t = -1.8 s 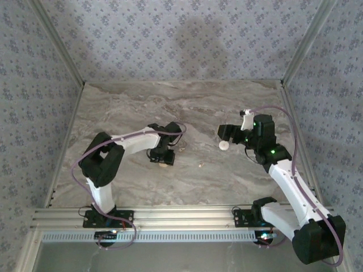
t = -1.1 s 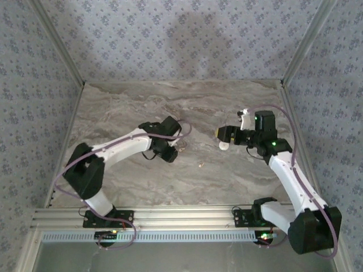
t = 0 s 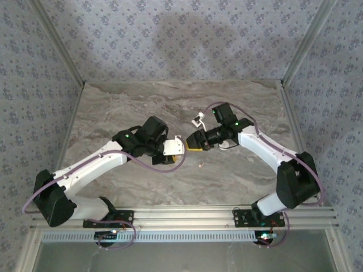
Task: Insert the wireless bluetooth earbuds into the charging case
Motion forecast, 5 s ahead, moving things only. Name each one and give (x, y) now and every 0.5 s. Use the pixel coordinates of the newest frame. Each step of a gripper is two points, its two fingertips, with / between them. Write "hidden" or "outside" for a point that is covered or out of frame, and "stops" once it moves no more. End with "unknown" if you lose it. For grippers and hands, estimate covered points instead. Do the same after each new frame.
pink charging case: hidden hidden hidden (191, 139) (192, 141) (191, 141) (187, 142) (183, 143) (182, 144) (184, 143) (185, 142)
robot's left gripper: (174, 150)/(174, 158) (175, 149)/(176, 158) (175, 146)/(176, 158) (174, 128)/(180, 143) (184, 134)/(186, 146) (189, 139)/(189, 146) (185, 140)/(186, 144) (180, 141)/(180, 145) (180, 142)/(181, 146) (180, 136)/(181, 147) (180, 138)/(182, 150)
robot's right gripper: (183, 148)/(188, 149) (177, 151)/(180, 152) (178, 151)/(180, 152) (195, 139)/(196, 137) (196, 143)/(196, 140) (195, 145)/(194, 141) (196, 145)/(196, 135) (189, 144)/(190, 132) (185, 147)/(186, 138) (188, 145)/(188, 141) (190, 144)/(190, 141)

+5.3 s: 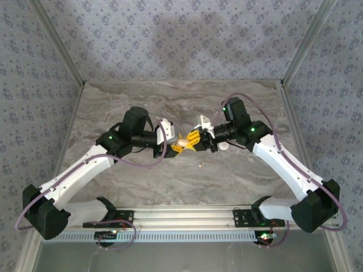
pink charging case: (183, 143) (183, 143) (183, 142) (183, 142) (184, 140) (182, 140) (179, 139) (171, 138) (167, 136) (165, 136) (164, 136)
robot's left gripper: (182, 139)/(183, 149) (182, 142)/(182, 148) (182, 141)/(183, 149) (182, 142)/(183, 147) (182, 143)/(182, 148) (183, 143)/(184, 147) (177, 143)/(179, 147) (169, 142)/(171, 145) (166, 139)/(167, 142) stops
robot's right gripper: (187, 145)/(187, 142) (186, 143)/(186, 140) (187, 144)/(187, 141) (187, 145)/(187, 138) (191, 135)/(192, 127) (192, 131)/(194, 123) (202, 135)/(206, 129) (207, 161)/(205, 151) (207, 171)/(201, 165) (203, 169)/(198, 164) (201, 167)/(196, 162)

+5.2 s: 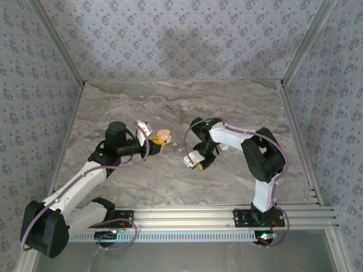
pink charging case: (163, 136) (163, 136) (163, 136) (164, 136) (173, 133) (183, 129) (188, 124) stops
robot's left gripper: (163, 140)/(165, 143) (163, 140)/(164, 143) (162, 141)/(164, 144) (163, 140)/(165, 143) (174, 137)/(176, 140) (184, 132)/(186, 135) (189, 127)/(191, 131) stops
robot's right gripper: (201, 168)/(197, 163) (202, 168)/(198, 164) (201, 166)/(199, 164) (196, 155)/(195, 152) (198, 134)/(199, 131) (199, 118)/(200, 116) (195, 119)/(196, 117) (193, 119)/(194, 117) (195, 121)/(197, 118) (193, 125)/(199, 117) (204, 110)/(210, 104)

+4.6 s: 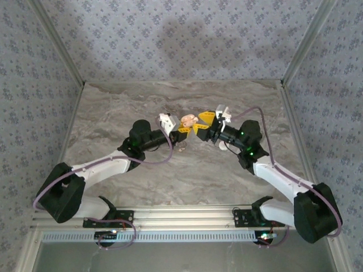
robot's right gripper: (194, 124)/(199, 116) (205, 109)/(211, 104) (199, 113)/(202, 113) (195, 117)/(196, 118) (195, 118)/(196, 119) (195, 119)/(197, 120) (195, 120)/(197, 120) (195, 121)/(196, 122) (193, 123)/(194, 123) (191, 123)/(193, 123) (194, 123)/(196, 123)

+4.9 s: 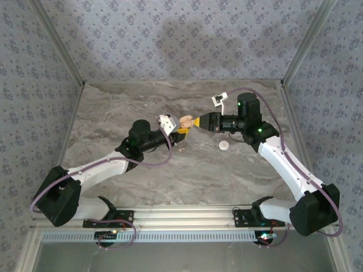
pink charging case: (187, 121) (186, 122) (185, 121) (185, 121) (185, 121) (185, 120) (184, 121) (184, 121) (172, 119) (157, 119) (147, 122)
pink earbud: (191, 122) (190, 122) (189, 122) (189, 122) (190, 121) (190, 121) (188, 120) (188, 121) (176, 120) (161, 119) (151, 122)
robot's left gripper: (186, 125)/(188, 129) (186, 125)/(188, 129) (185, 125)/(187, 129) (185, 125)/(187, 128) (184, 124)/(187, 128) (184, 124)/(187, 128) (184, 124)/(186, 128) (184, 125)/(186, 128) (175, 123)/(178, 127) (156, 123)/(159, 126) (144, 126)/(147, 128)
robot's right gripper: (194, 122)/(196, 123) (192, 124)/(194, 124) (190, 124)/(192, 124) (190, 123)/(192, 124) (194, 122)/(196, 123) (192, 124)/(193, 124) (189, 124)/(190, 125) (191, 124)/(193, 125) (195, 115)/(199, 116) (192, 127)/(196, 124) (185, 143)/(183, 135)

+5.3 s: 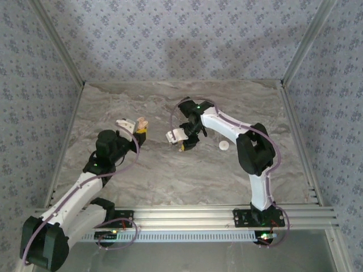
pink charging case: (142, 124) (141, 124) (141, 124) (141, 125) (149, 127) (156, 129) (172, 123) (185, 118) stops
pink earbud: (146, 123) (145, 124) (145, 124) (145, 124) (152, 127) (160, 129) (176, 124) (188, 120) hidden hidden hidden
pink earbud: (181, 150) (181, 150) (180, 150) (180, 150) hidden hidden hidden (189, 115) (185, 117) (183, 118) (183, 119)
robot's left gripper: (141, 128)/(145, 130) (140, 129)/(144, 130) (140, 129)/(144, 131) (140, 129)/(143, 131) (140, 130)/(144, 131) (154, 133)/(157, 135) (180, 124)/(182, 127) (187, 122)/(189, 125) stops
robot's right gripper: (183, 149)/(180, 141) (182, 151)/(179, 145) (182, 152)/(179, 147) (182, 152)/(180, 148) (181, 151)/(179, 148) (183, 132)/(183, 129) (192, 117)/(193, 115) (188, 118)/(189, 115) (183, 118)/(184, 116) (182, 120)/(183, 116) (182, 122)/(184, 118)

